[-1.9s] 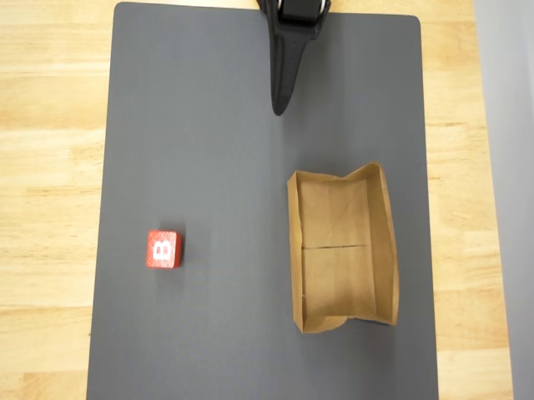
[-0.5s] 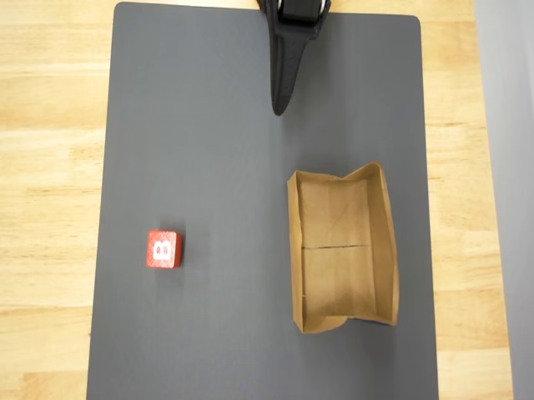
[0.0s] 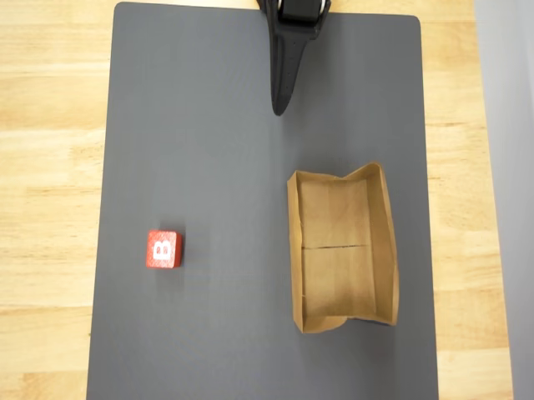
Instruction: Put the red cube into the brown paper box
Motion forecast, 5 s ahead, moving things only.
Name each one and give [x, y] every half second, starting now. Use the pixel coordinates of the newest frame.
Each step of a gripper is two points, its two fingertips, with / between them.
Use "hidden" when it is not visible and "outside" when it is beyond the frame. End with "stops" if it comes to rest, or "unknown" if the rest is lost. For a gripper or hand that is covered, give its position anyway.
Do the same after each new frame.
black robot gripper: [277, 112]/[279, 115] [277, 112]/[279, 115] [277, 112]/[279, 115] [277, 112]/[279, 115] [277, 112]/[279, 115] [277, 112]/[279, 115] [280, 113]/[282, 116] [269, 105]/[274, 118] [235, 137]/[237, 163] [196, 181]/[194, 220] [157, 225]/[151, 276]

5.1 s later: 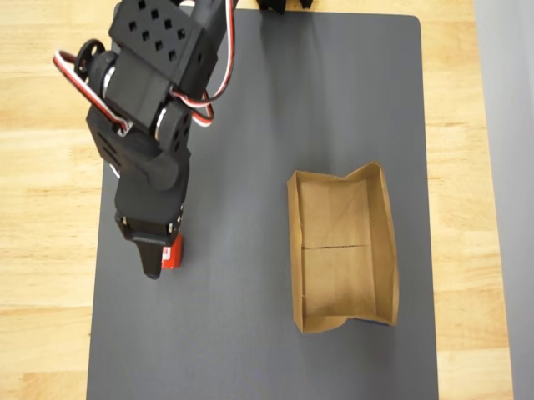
red letter cube: [164, 249] [164, 249] [164, 249] [166, 245] [169, 241] [172, 237] [151, 273] [209, 247] [286, 231] [298, 245] [311, 259]
black robot gripper: [159, 223]/[154, 278] [160, 221]/[151, 283] [161, 219]/[151, 283] [164, 222]/[156, 278] [166, 224]/[160, 272] [169, 227]/[165, 267] [151, 260]/[144, 298] [206, 241]/[208, 275] [277, 223]/[292, 254] [295, 221]/[313, 261] [312, 220]/[334, 268]

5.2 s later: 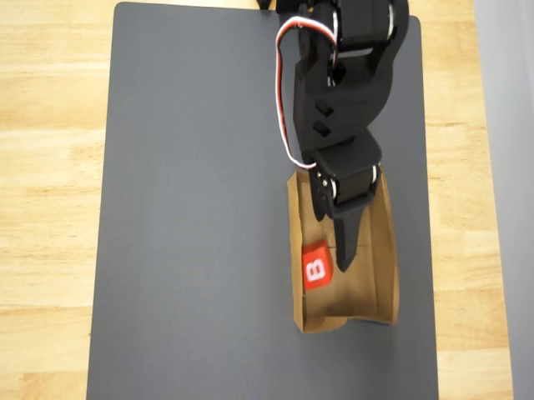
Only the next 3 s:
red letter cube: [315, 265] [309, 293] [306, 304] stops
black robot gripper: [320, 220]/[343, 271] [308, 222]/[326, 253] [282, 168]/[290, 180] [271, 130]/[273, 134] [279, 120]/[281, 123] [283, 114]/[285, 116] [284, 113]/[285, 116]

